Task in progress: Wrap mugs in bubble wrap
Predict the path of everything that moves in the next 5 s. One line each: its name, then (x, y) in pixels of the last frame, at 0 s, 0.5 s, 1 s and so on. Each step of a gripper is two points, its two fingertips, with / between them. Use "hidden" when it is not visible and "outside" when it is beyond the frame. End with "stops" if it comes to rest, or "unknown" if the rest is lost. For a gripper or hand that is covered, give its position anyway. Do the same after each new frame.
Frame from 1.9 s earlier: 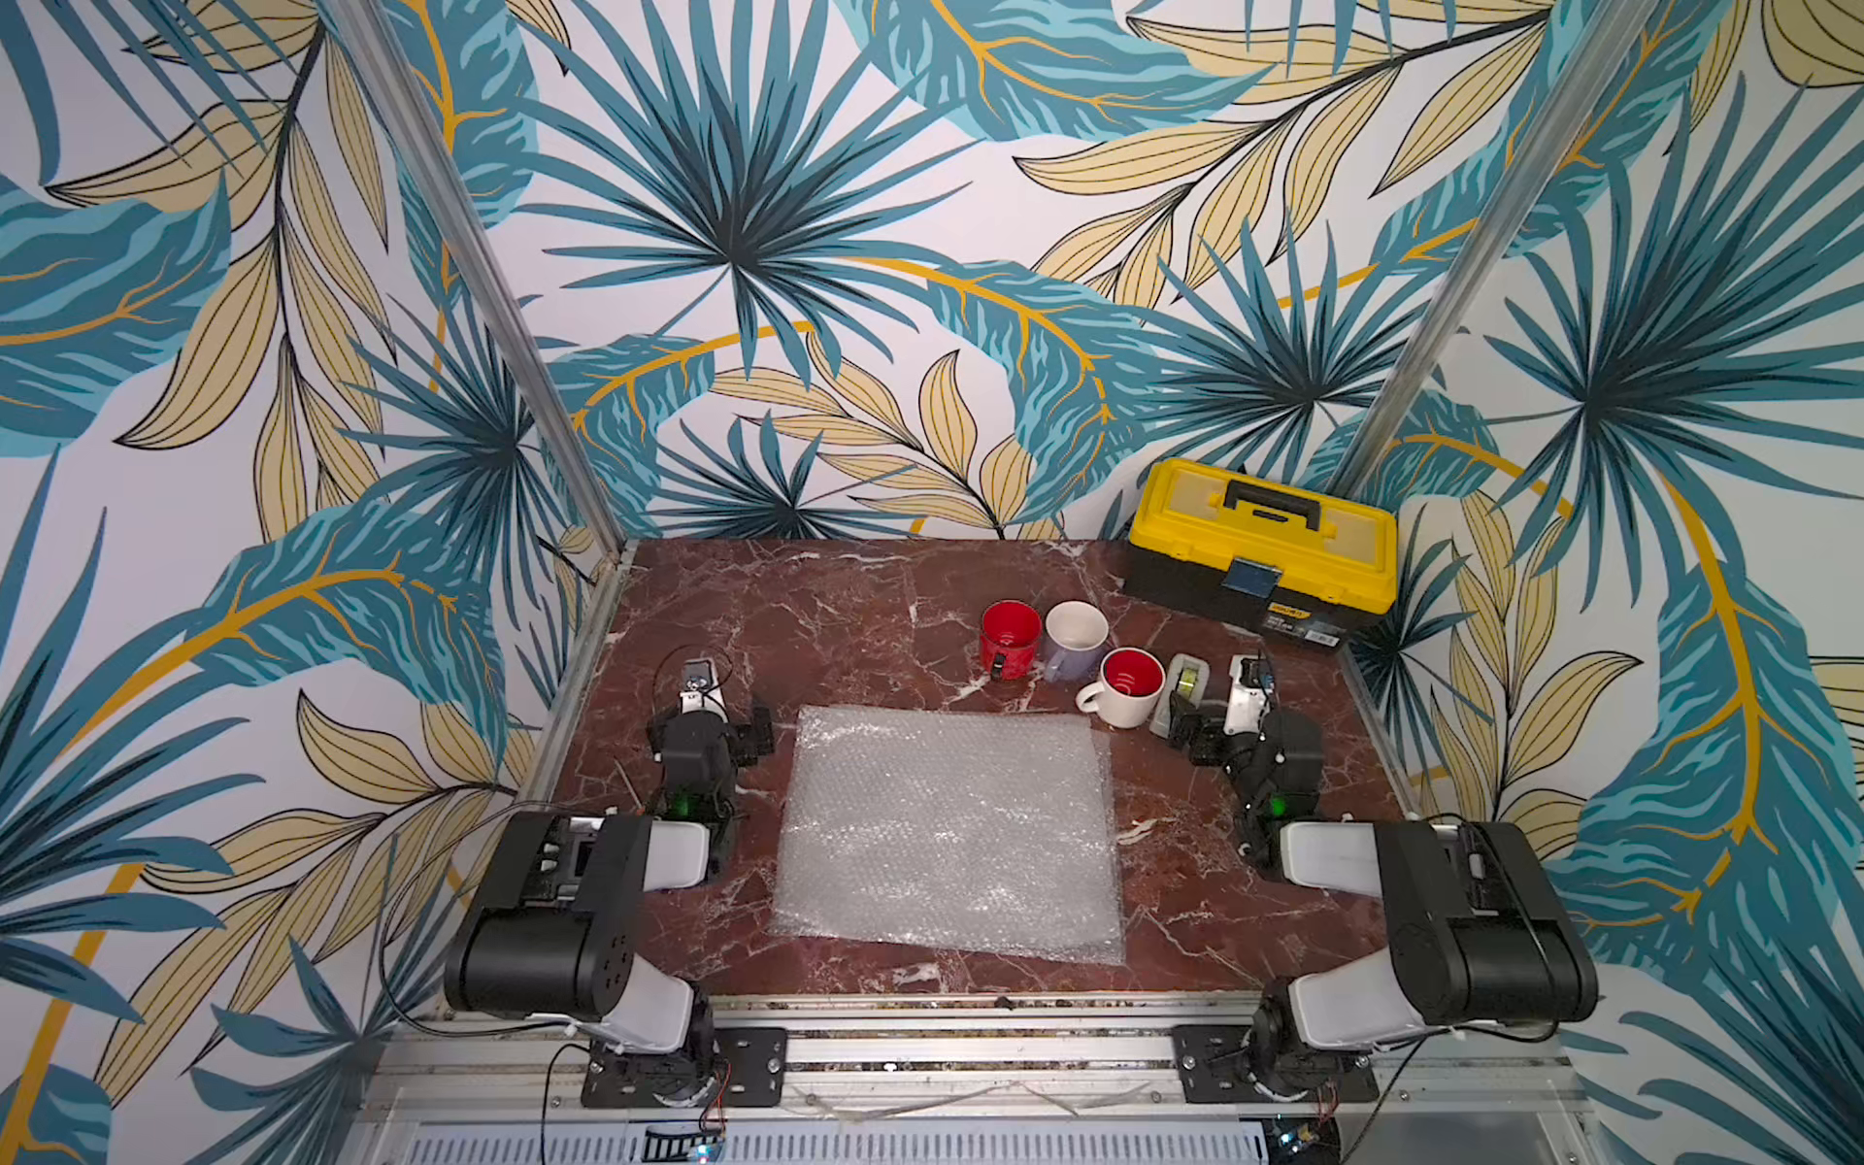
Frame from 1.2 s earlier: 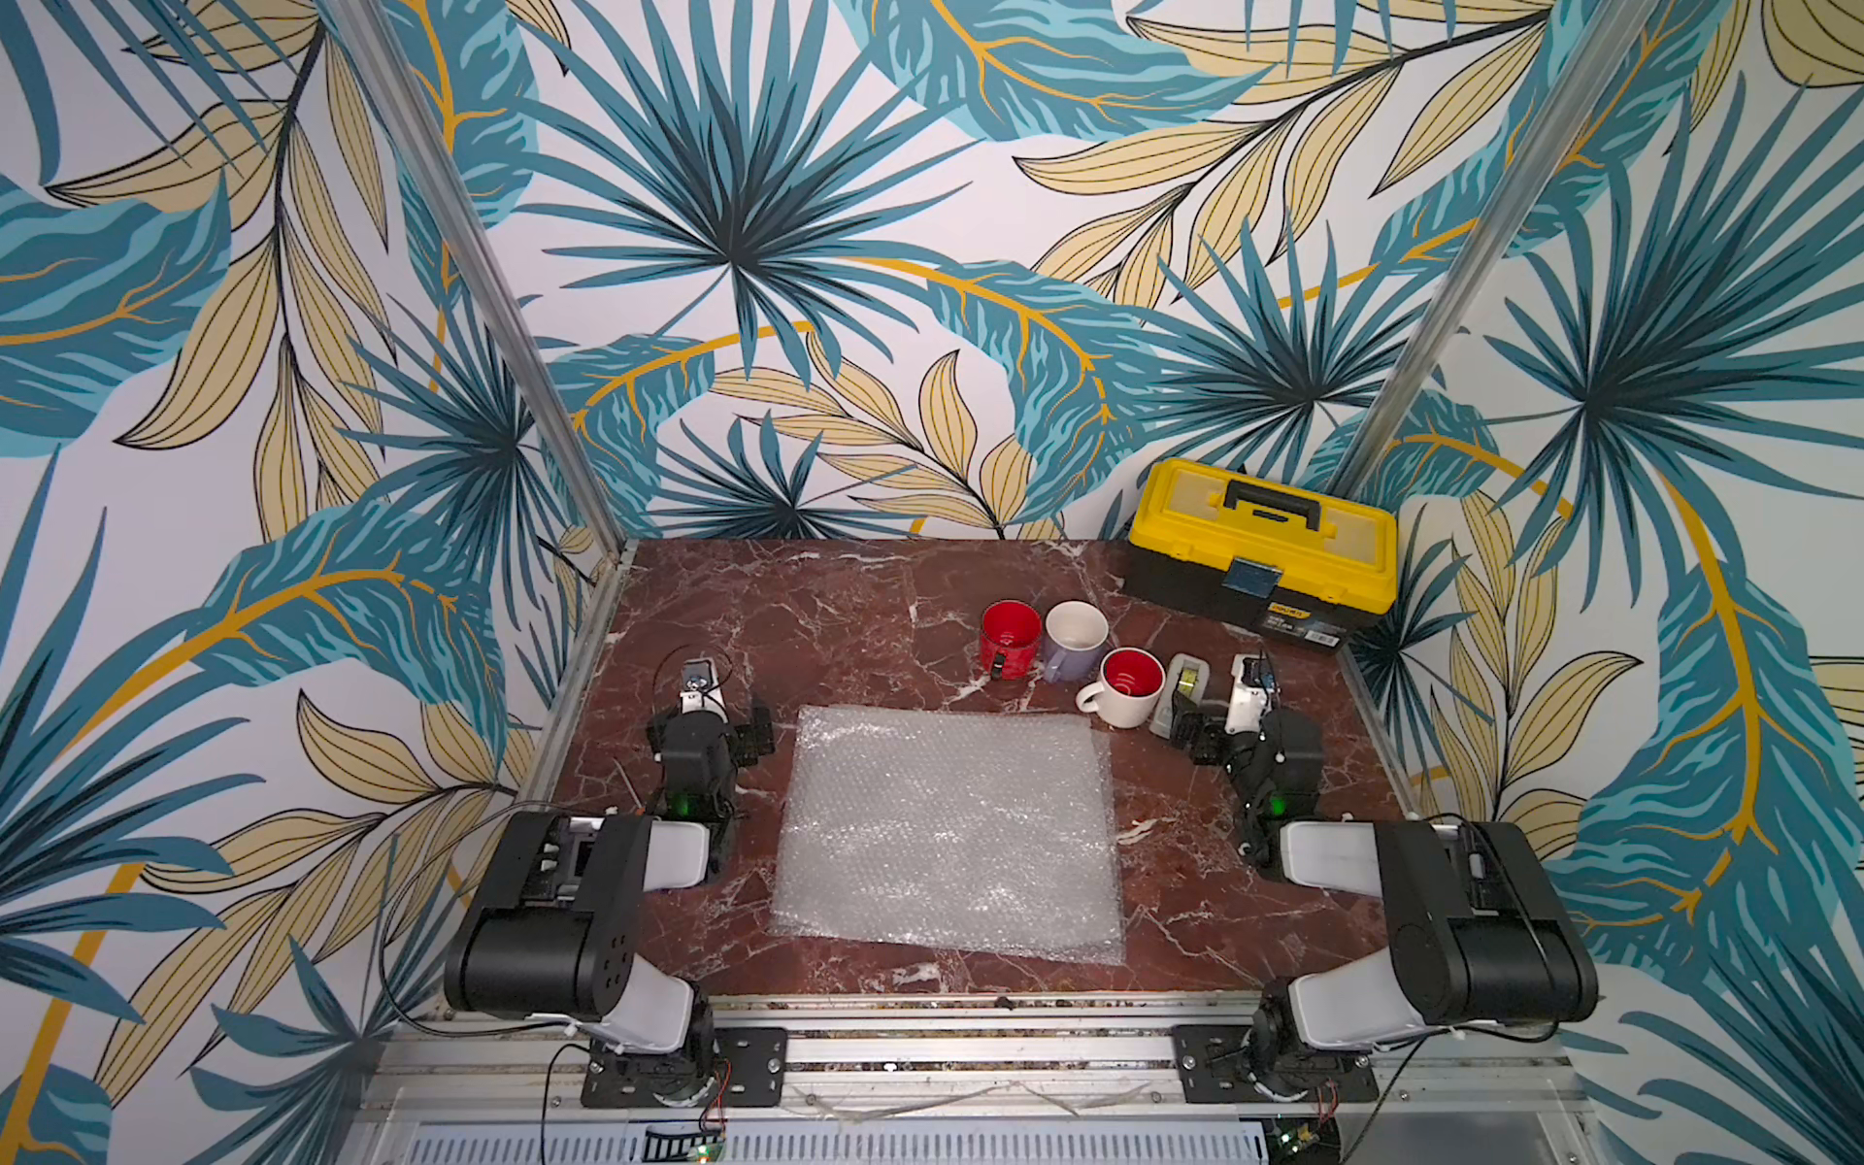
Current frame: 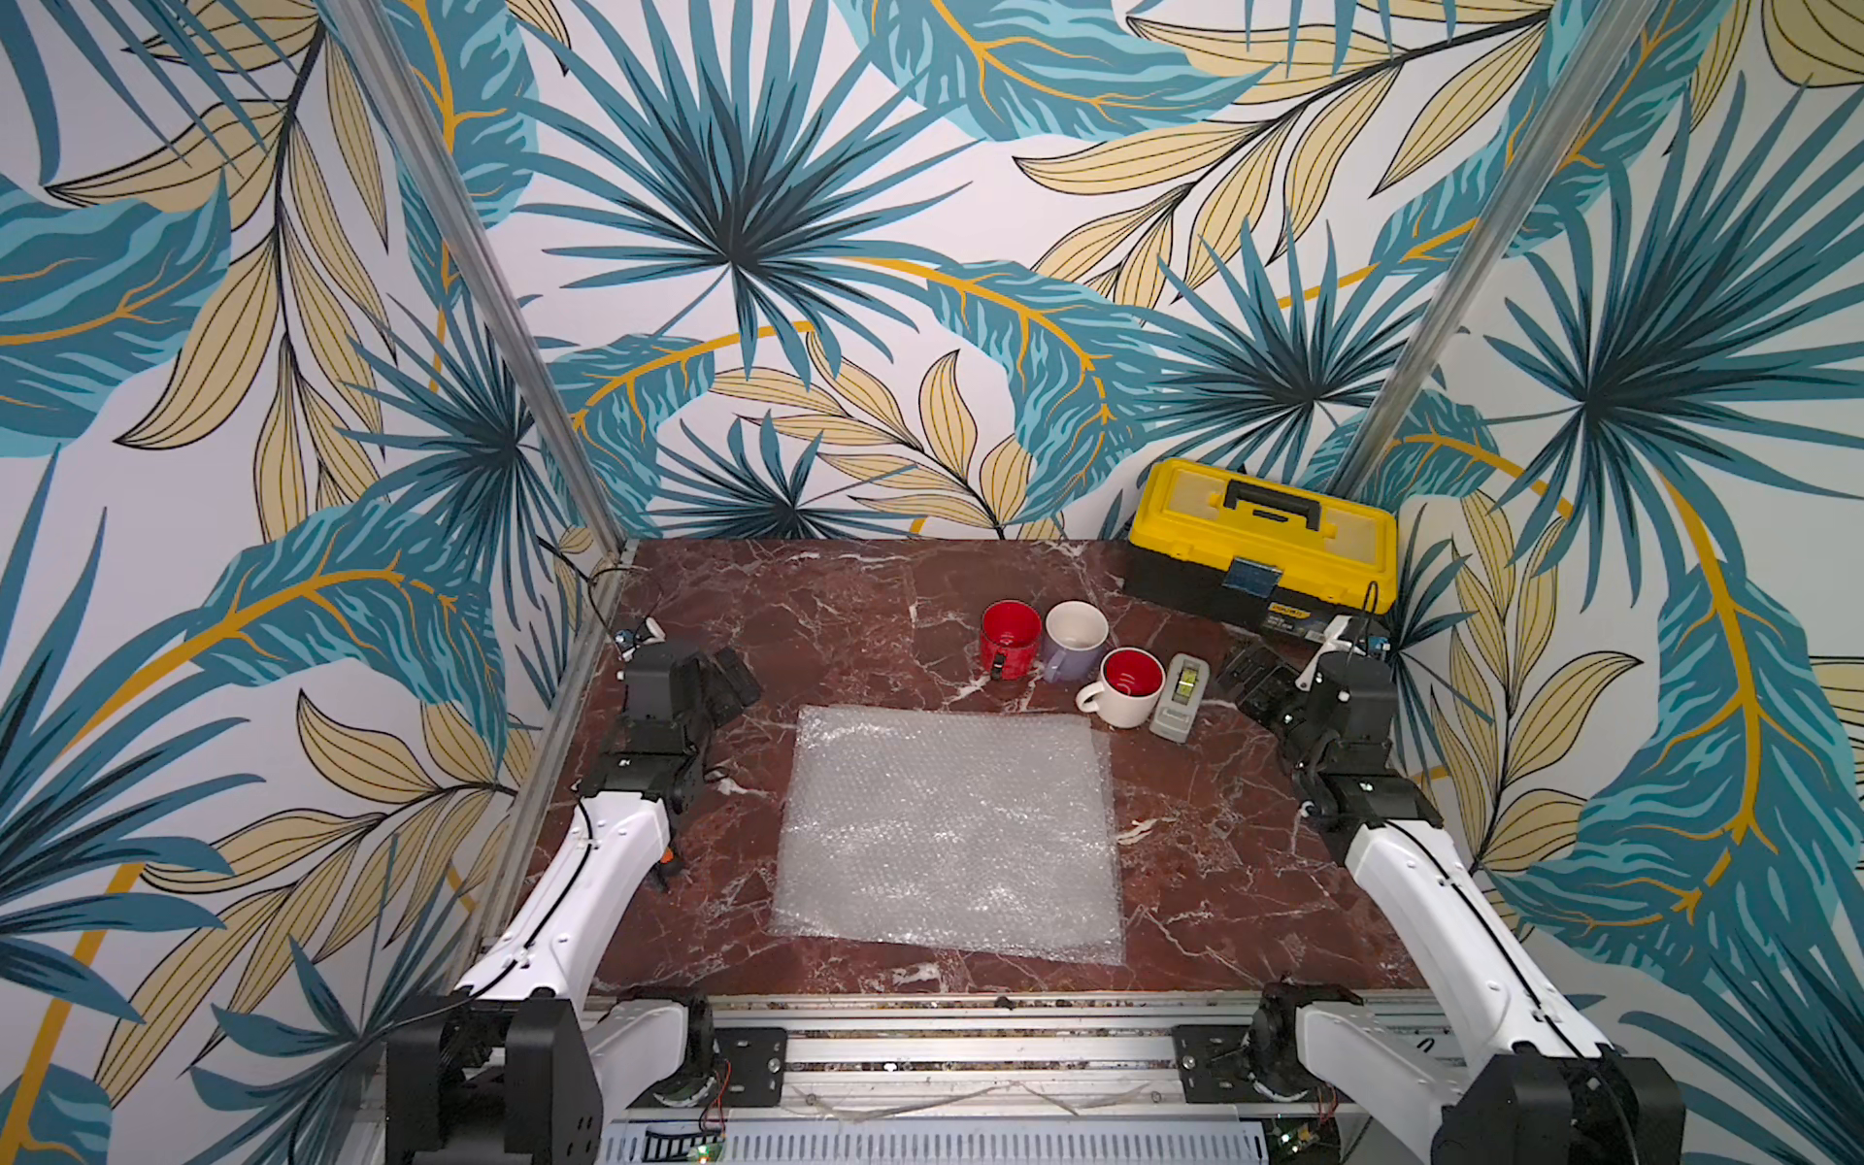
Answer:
red mug: (1008, 641) (1008, 641) (1008, 641) (1008, 641) hidden hidden hidden (999, 676) (969, 748) (952, 786) (947, 789)
robot's left gripper: (671, 697)/(737, 658) (783, 728)/(856, 710) (803, 734)/(874, 717) (783, 743)/(851, 717) (773, 758)/(840, 729) (768, 777)/(836, 747) (764, 805)/(833, 775) (763, 827)/(831, 795) (777, 789)/(839, 761) stops
robot's right gripper: (1234, 644)/(1294, 686) (1194, 704)/(1253, 747) (1092, 682)/(1138, 712) (997, 644)/(1042, 662) (987, 645)/(1027, 657) (995, 656)/(1016, 659) (1004, 658)/(1013, 659) (1015, 673)/(1025, 674) (963, 805)/(974, 805) (953, 830)/(964, 830) (944, 828)/(955, 828)

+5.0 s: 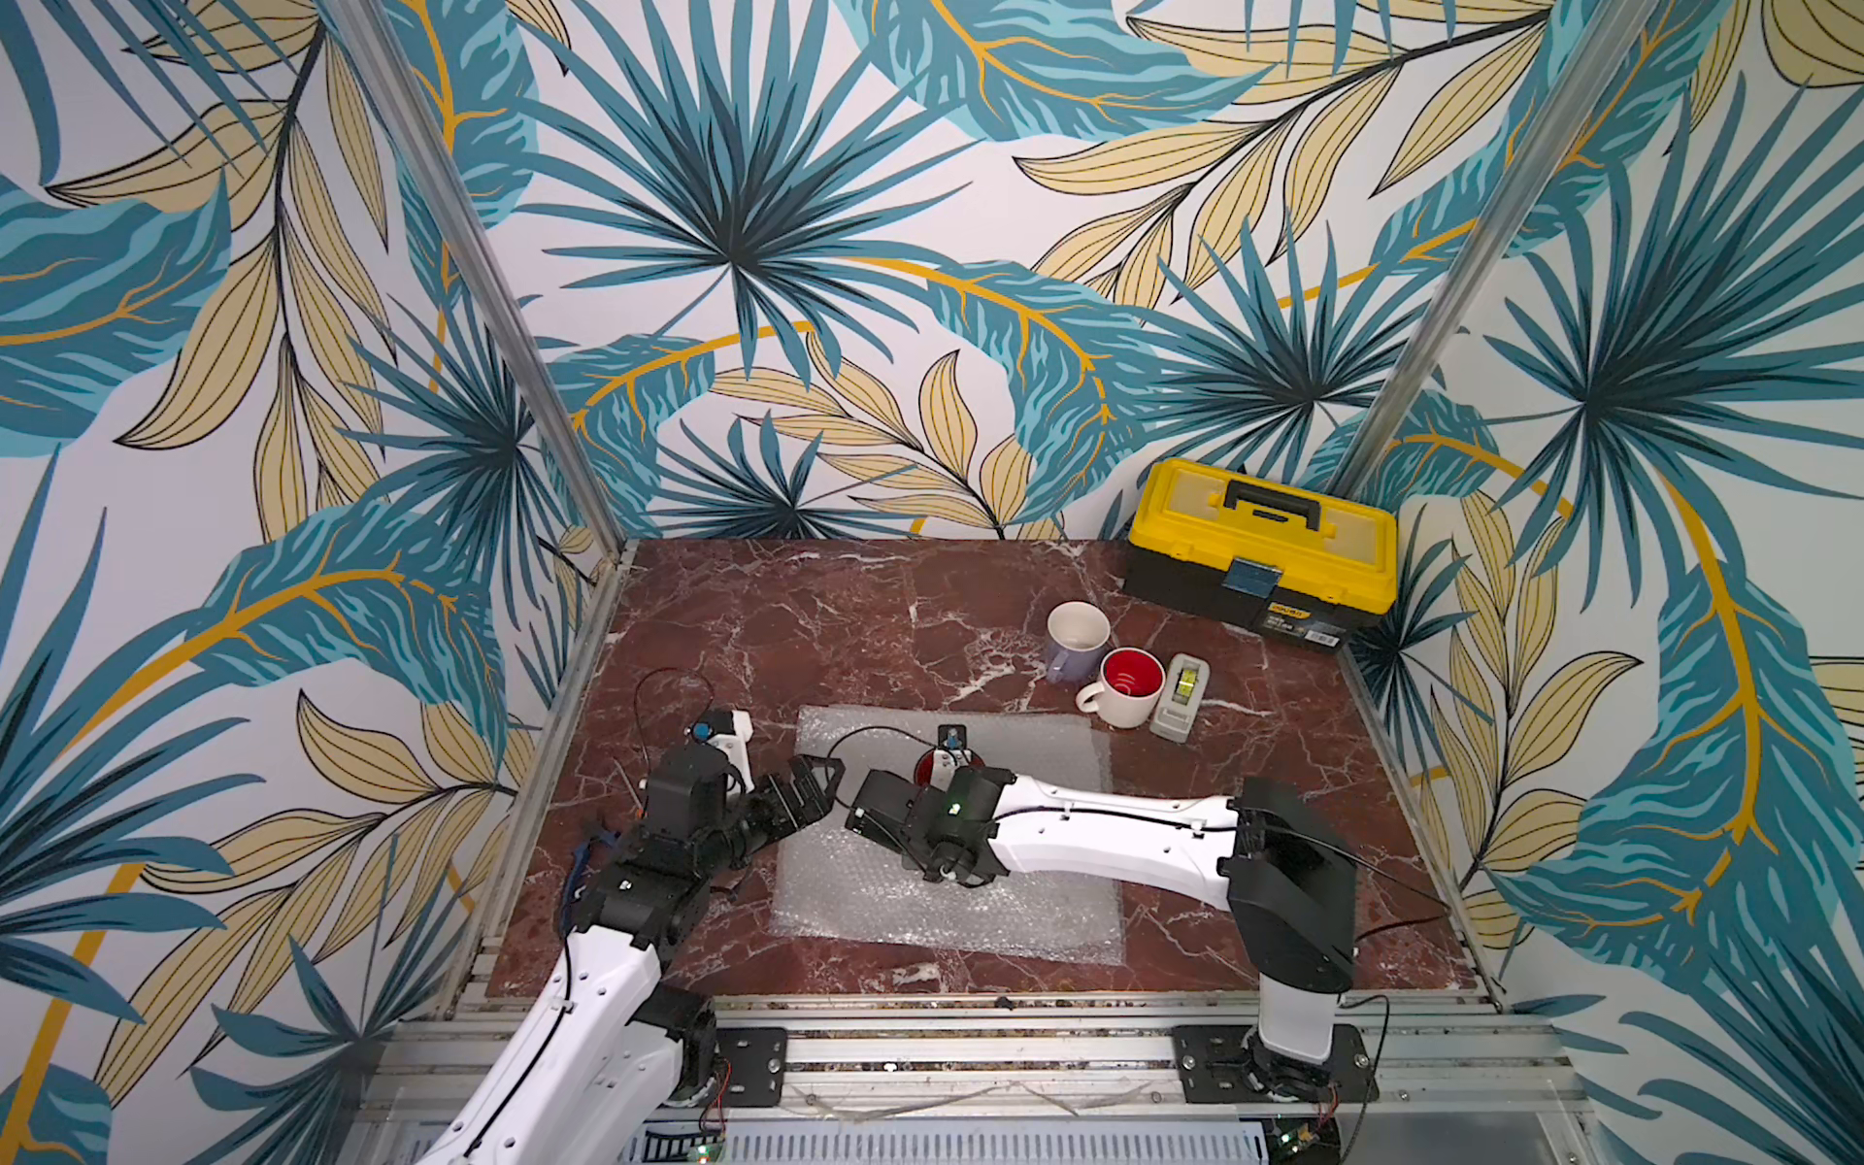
robot's left gripper: (787, 793)/(840, 765) (787, 795)/(842, 769) (872, 756)/(943, 754) (886, 755)/(957, 757) (899, 751)/(968, 754) (901, 750)/(970, 754) (905, 749)/(973, 754) (907, 749)/(975, 753) (907, 749)/(975, 752) (896, 748)/(965, 738) (881, 755)/(948, 732)
robot's right gripper: (944, 828)/(955, 828) (916, 818)/(967, 820) (1054, 777)/(1111, 788) (1065, 776)/(1108, 790) (1063, 770)/(1103, 785) (1054, 769)/(1090, 783) (1042, 737)/(1067, 749) (1046, 701)/(1069, 710) (1050, 709)/(1064, 714) (1053, 708)/(1054, 708) (993, 743)/(994, 743)

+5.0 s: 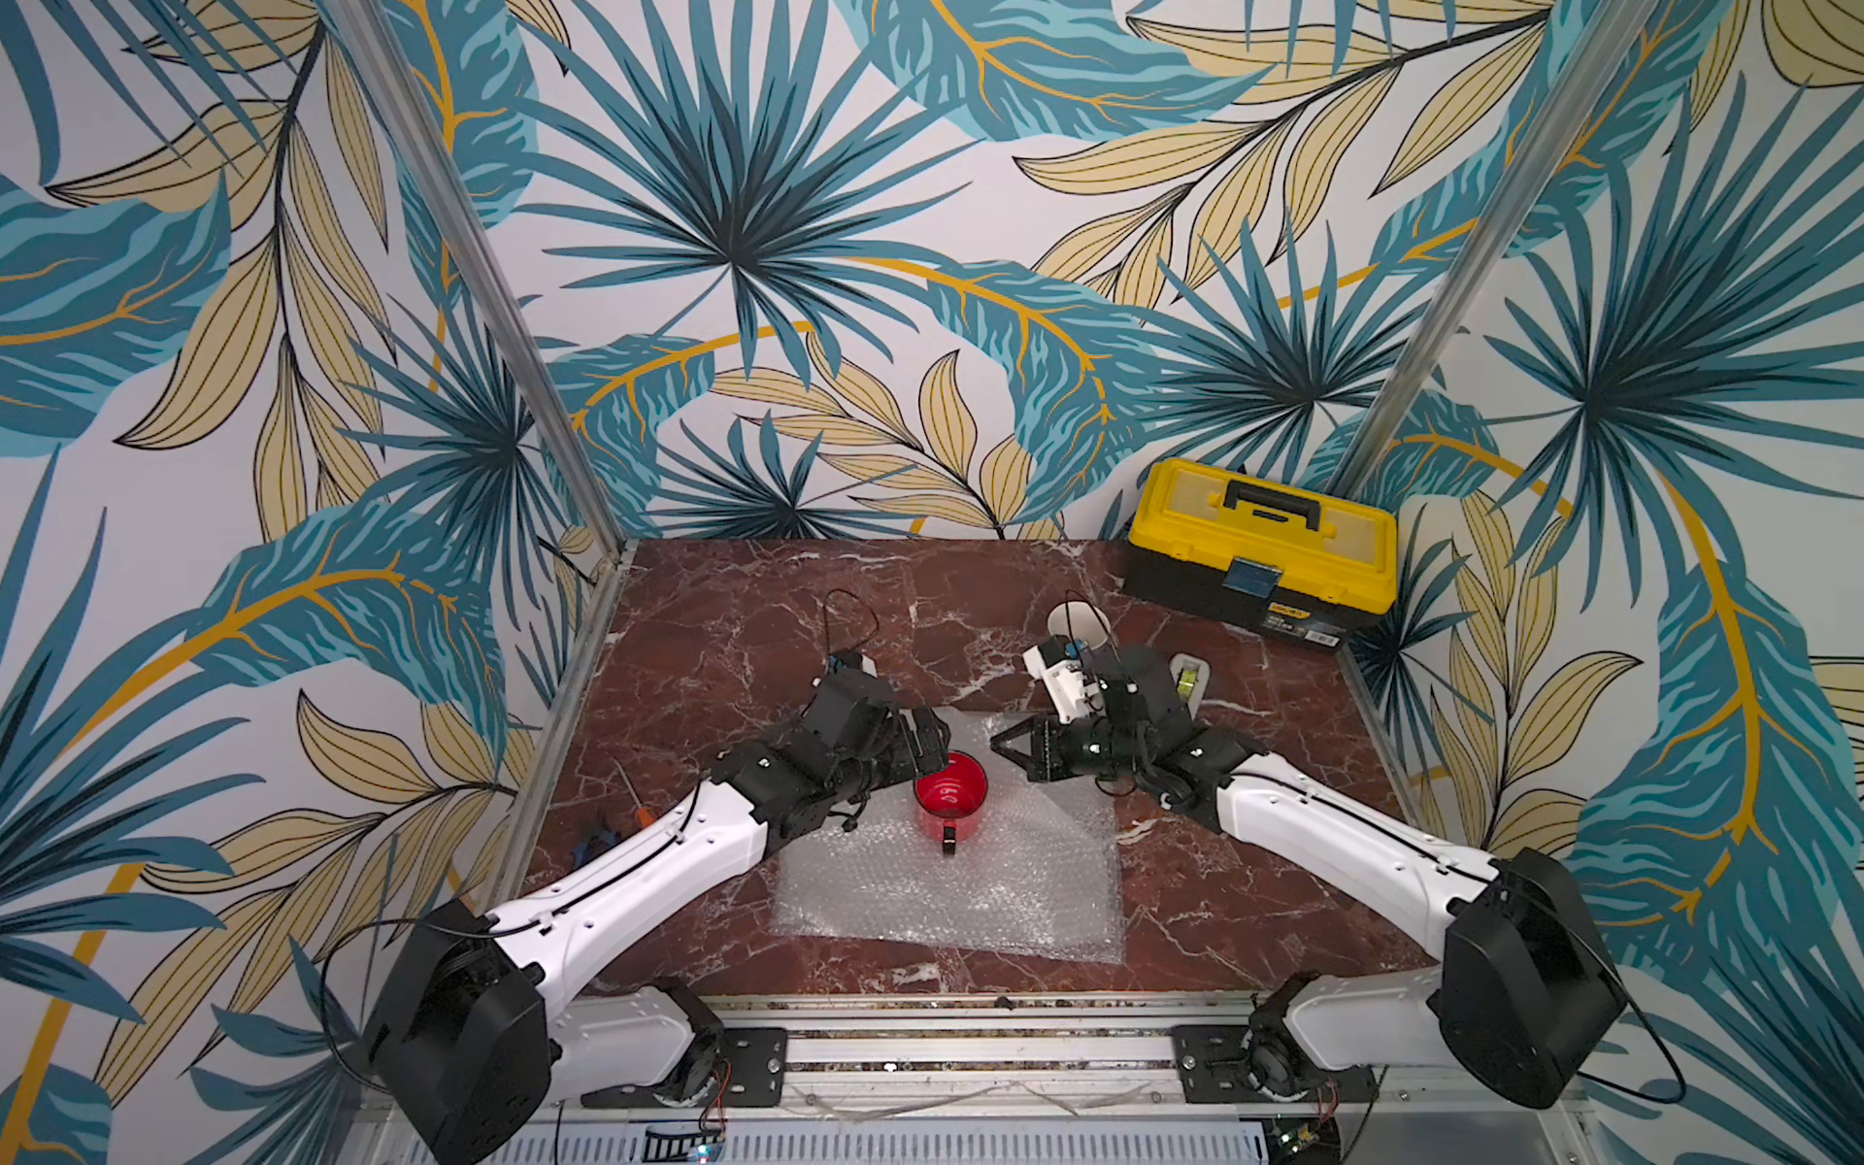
bubble wrap sheet: (941, 830) (935, 836) (935, 836) (935, 836) (935, 836) (935, 836) (935, 836) (930, 829) (914, 825) (894, 821) (893, 820)
robot's left gripper: (881, 754)/(948, 732) (877, 759)/(943, 733) (890, 774)/(953, 749) (896, 782)/(954, 760) (891, 797)/(949, 774) (894, 805)/(952, 782) (895, 805)/(953, 783) (898, 811)/(957, 790) (897, 813)/(956, 792) (890, 818)/(948, 797) (863, 800)/(918, 778)
robot's right gripper: (993, 743)/(994, 743) (958, 784)/(959, 784) (950, 795)/(952, 795) (949, 792)/(966, 788) (1014, 797)/(1051, 792) (1065, 864)/(1117, 862) (1069, 895)/(1095, 899) (1067, 861)/(1068, 862) (1005, 797)/(1006, 797) (952, 770)/(953, 770) (940, 778)/(944, 778)

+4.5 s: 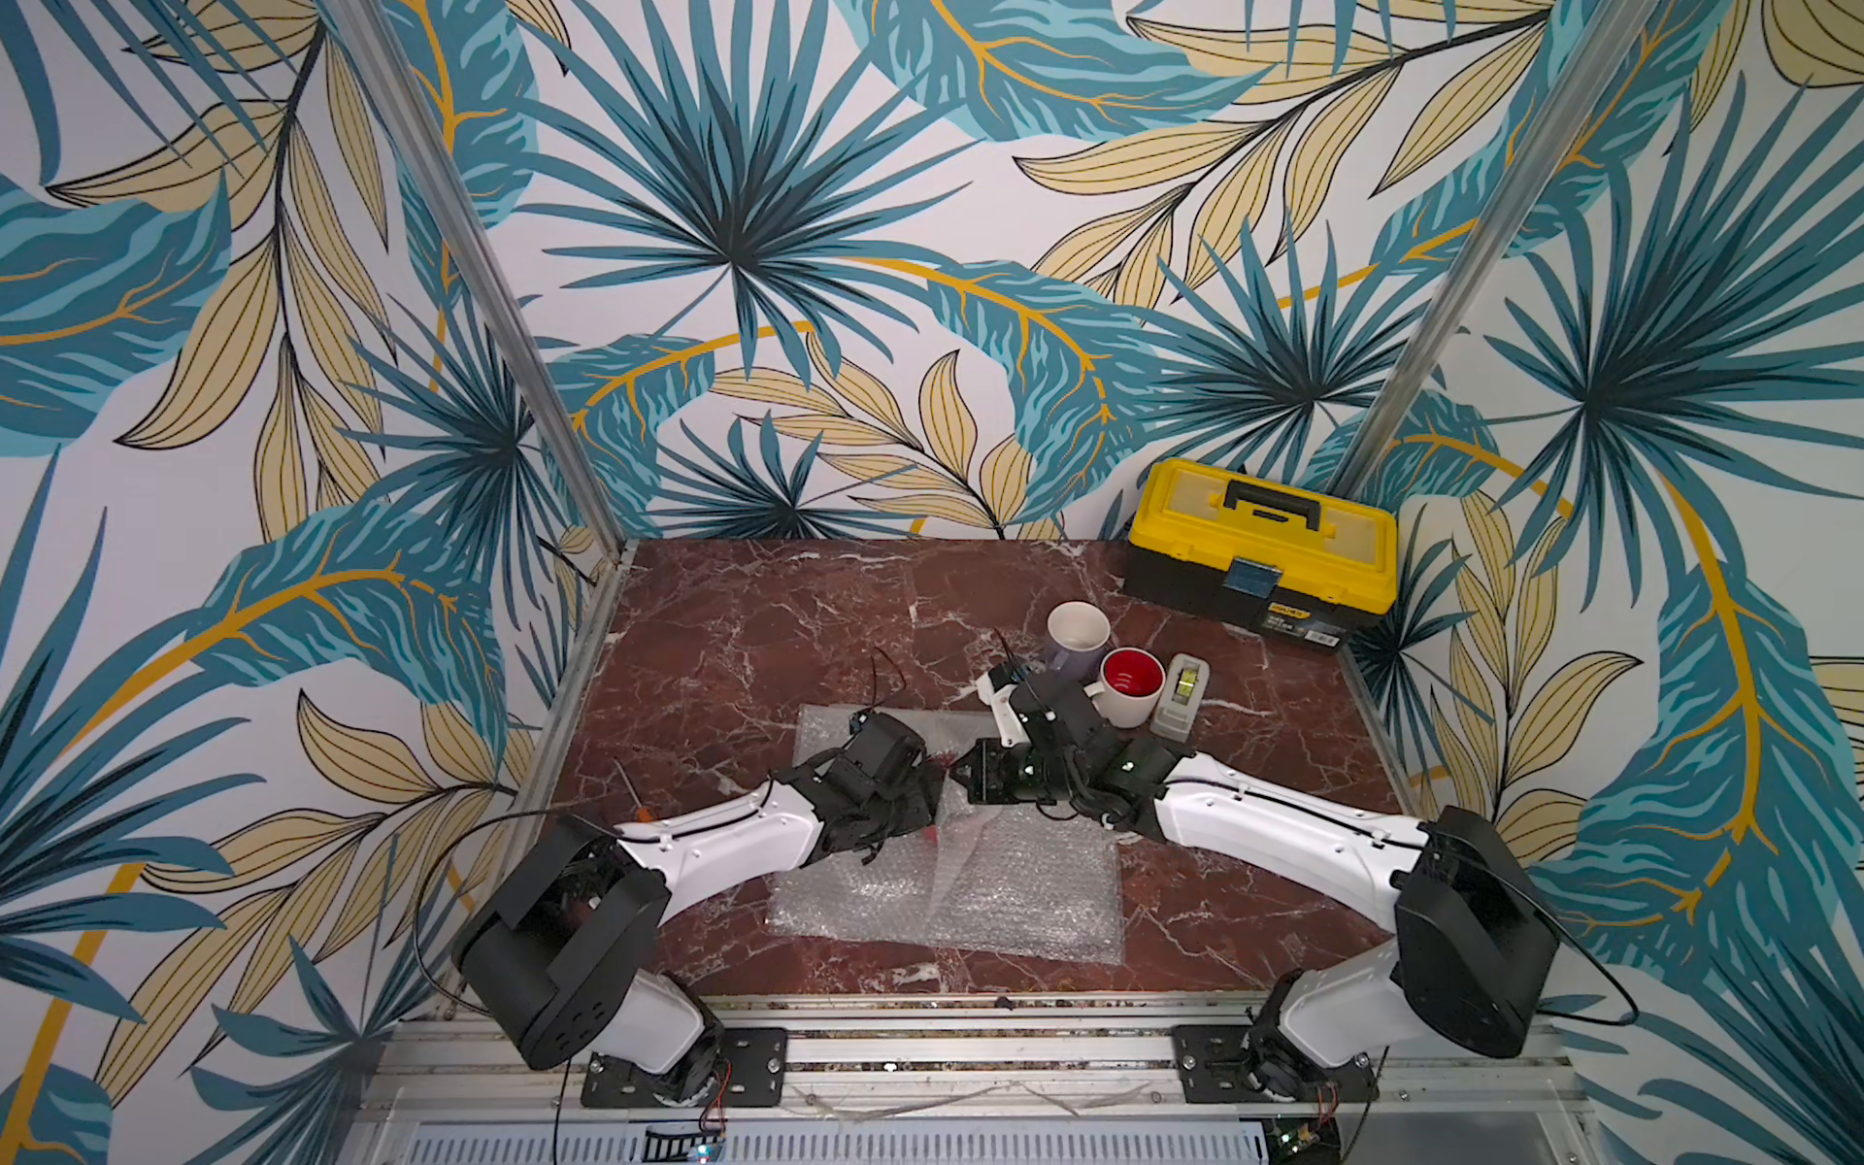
robot's left gripper: (890, 818)/(948, 797) (863, 800)/(918, 778) (880, 808)/(934, 794) (884, 813)/(938, 799) (885, 812)/(938, 798) (807, 822)/(870, 794) (745, 895)/(819, 860) (770, 901)/(840, 866) (813, 907)/(849, 888) (866, 861)/(869, 860) (941, 803)/(943, 802)
robot's right gripper: (952, 770)/(953, 770) (940, 778)/(944, 778) (936, 774)/(943, 775) (957, 753)/(990, 754) (964, 788)/(1016, 788) (960, 787)/(1007, 787) stops

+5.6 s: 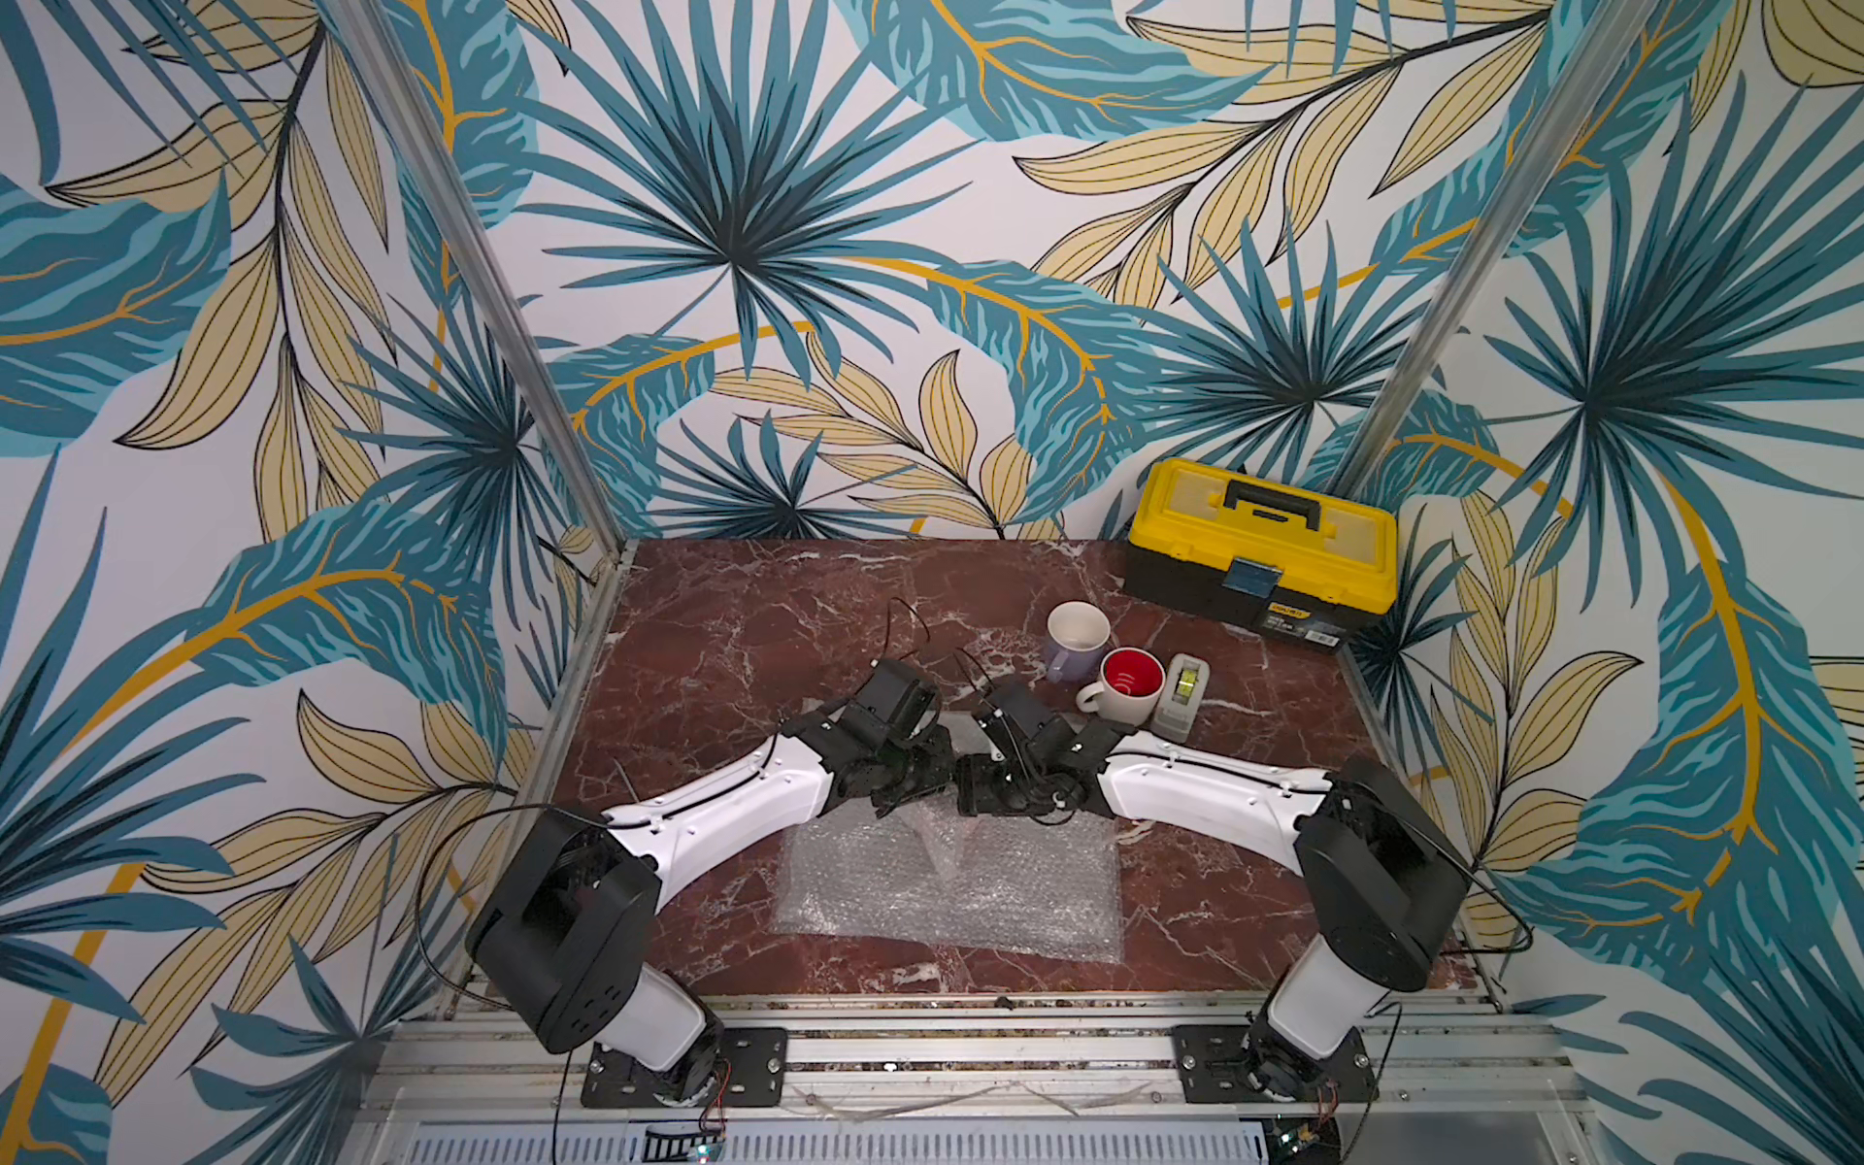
robot's left gripper: (949, 774)/(950, 773) (947, 770)/(948, 769) (947, 769)/(948, 769) (946, 769)/(947, 768) (949, 767)/(958, 763) (951, 768)/(972, 759) (959, 765)/(978, 758) (964, 766)/(980, 760) (965, 769)/(980, 763) (965, 758)/(985, 753) (929, 739)/(952, 733)
robot's right gripper: (951, 794)/(995, 794) (973, 815)/(1024, 806) (939, 858)/(987, 835) (962, 814)/(1015, 800) (977, 763)/(1033, 764) (986, 710)/(1035, 726) (976, 712)/(1023, 729) (950, 718)/(996, 734) (957, 740)/(995, 752) stops

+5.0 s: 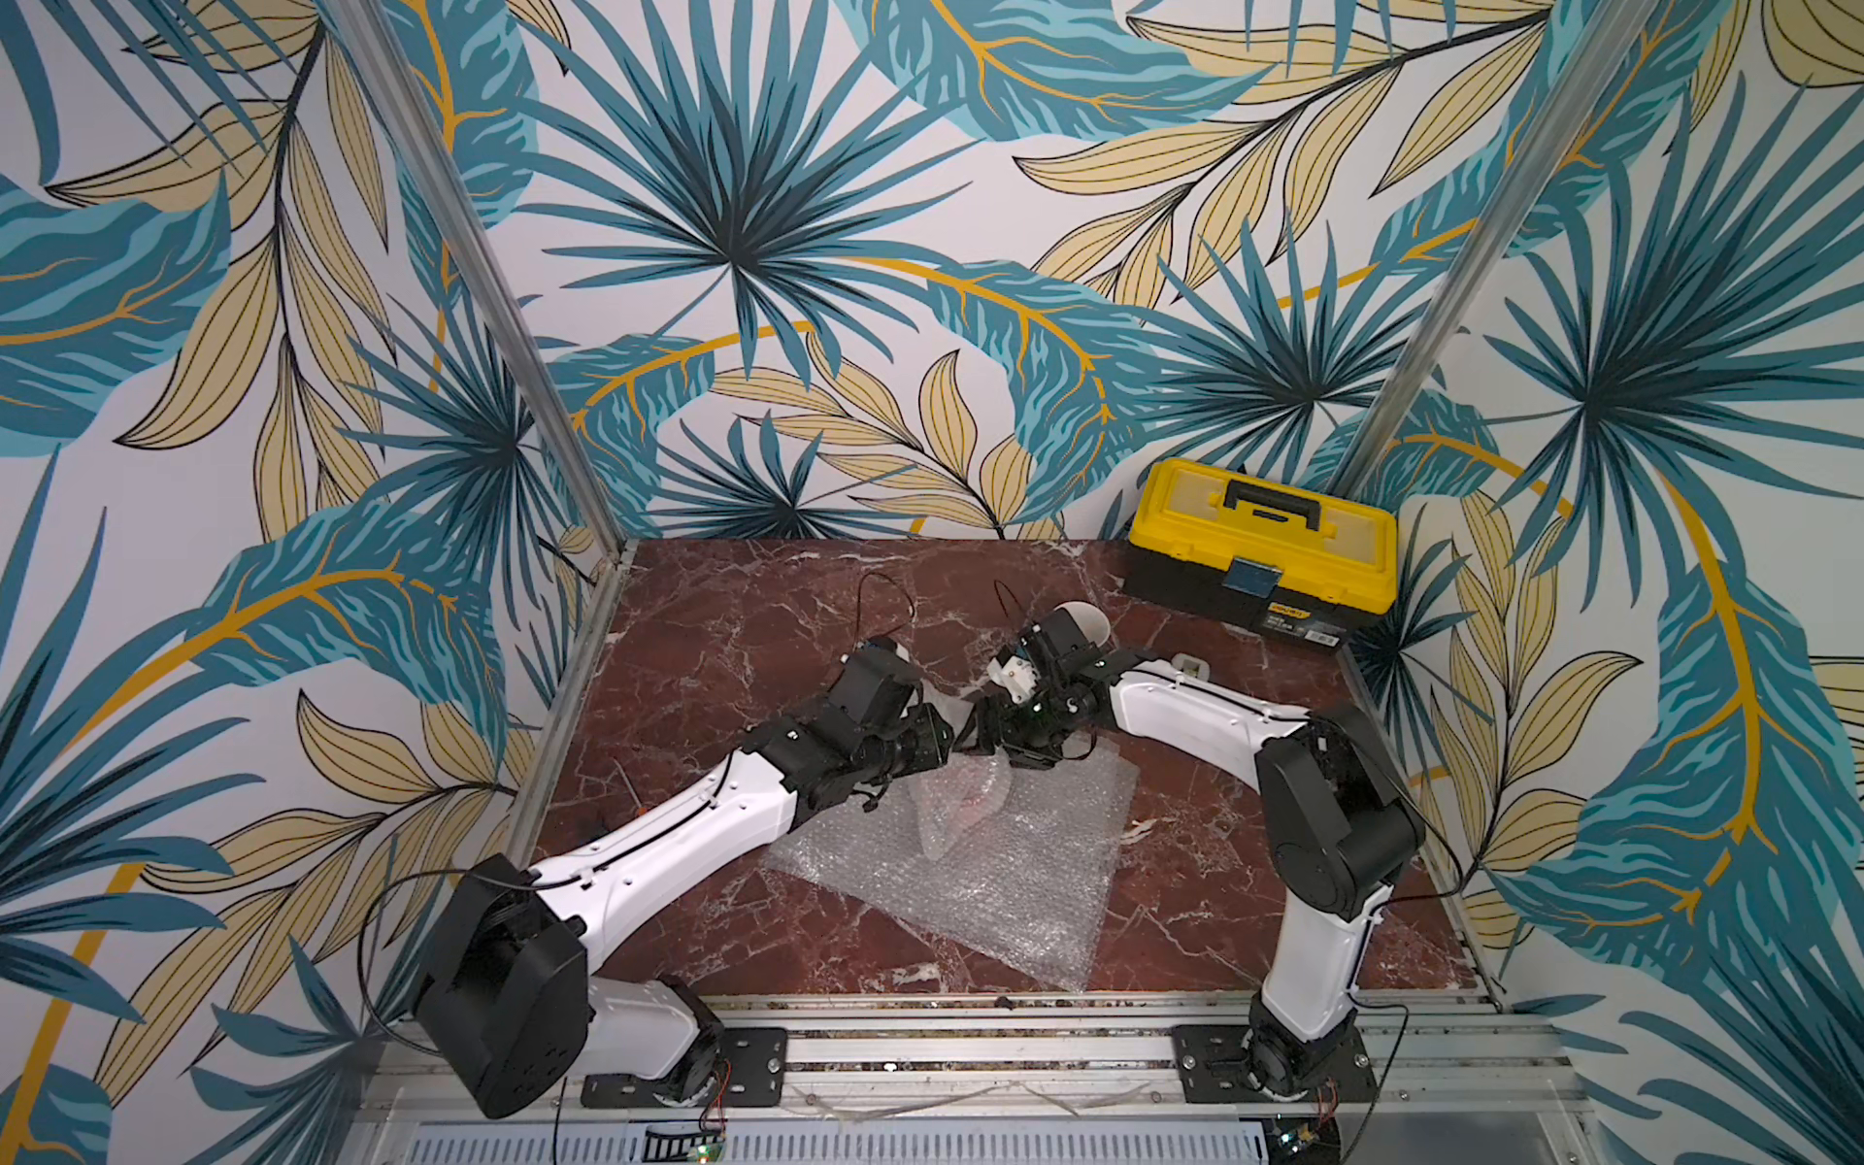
robot's left gripper: (929, 739)/(952, 733) (920, 776)/(945, 769) (922, 777)/(946, 771) (921, 779)/(946, 772) (911, 761)/(943, 751) (854, 714)/(901, 692) (854, 694)/(889, 673) (870, 687)/(893, 672) (883, 670)/(887, 668) (891, 661)/(891, 661) (921, 691)/(922, 690)

